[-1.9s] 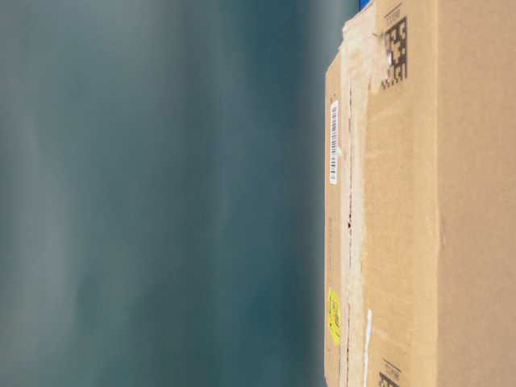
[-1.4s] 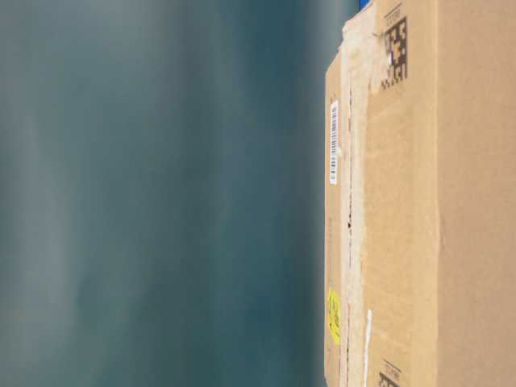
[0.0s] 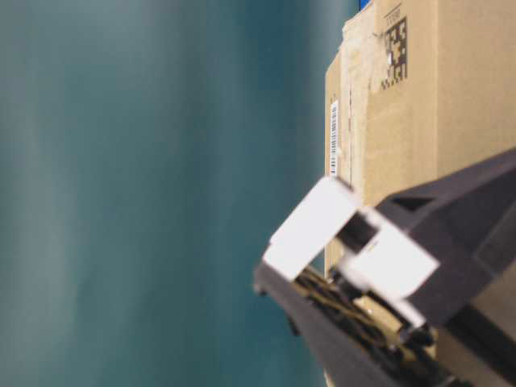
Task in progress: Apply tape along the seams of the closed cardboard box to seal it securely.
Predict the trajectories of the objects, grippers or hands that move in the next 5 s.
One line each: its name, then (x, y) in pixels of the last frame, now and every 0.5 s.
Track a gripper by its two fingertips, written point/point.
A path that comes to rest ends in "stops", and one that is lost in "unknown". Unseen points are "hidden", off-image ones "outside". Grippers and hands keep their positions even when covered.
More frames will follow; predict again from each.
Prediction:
strip of brown tape: hidden hidden hidden (415, 52) (297, 91) (275, 165) (319, 189) (344, 210) stops
left gripper: outside outside outside (296, 103)/(314, 110) (206, 135)/(224, 135) (205, 192)/(217, 192) (261, 212)/(270, 217) (316, 246)/(322, 257) (338, 264)/(343, 273) stops
right gripper: outside outside outside outside outside outside outside outside (160, 27)/(152, 31) (187, 131)/(176, 135) (223, 183)/(212, 188)

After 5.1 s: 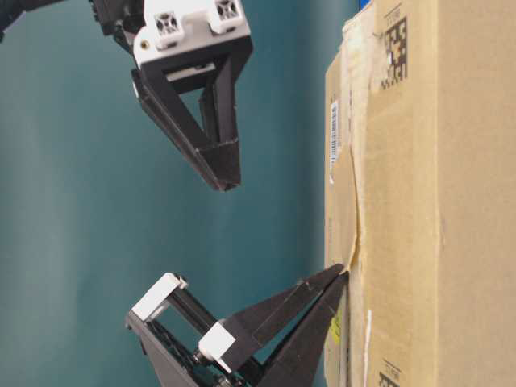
strip of brown tape: (344, 210) (346, 209) (355, 213) (356, 217) (356, 220) (356, 224) stops
left gripper: (342, 265)/(347, 274) (342, 266)/(348, 274) (340, 264)/(347, 272) (328, 257)/(351, 279) (316, 249)/(355, 286) (298, 244)/(351, 292) (256, 253)/(307, 289) (258, 247)/(286, 264) (299, 229)/(310, 237) (334, 216)/(344, 223) (348, 236)/(354, 243)
right gripper: (234, 185)/(223, 190) (323, 218)/(314, 223) (354, 227)/(345, 230) (355, 228)/(346, 231) (356, 229)/(347, 231) (356, 228)/(347, 231) (357, 223)/(347, 226) (353, 220)/(345, 224) (347, 221)/(339, 224) (344, 222)/(334, 225) (349, 215)/(341, 217)

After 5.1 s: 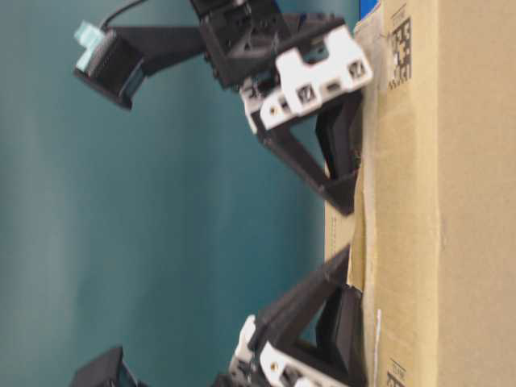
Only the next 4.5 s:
left gripper: (349, 247)/(355, 253) (343, 267)/(353, 274) (362, 218)/(375, 226) (361, 245)/(374, 252) (360, 273)/(373, 279) (330, 315)/(343, 321) (285, 353)/(298, 360) outside outside outside
right gripper: (351, 211)/(344, 213) (351, 186)/(345, 186) (352, 232)/(343, 234) (360, 209)/(351, 212) (368, 186)/(359, 188) (341, 149)/(332, 151) (293, 114)/(283, 115) outside outside outside

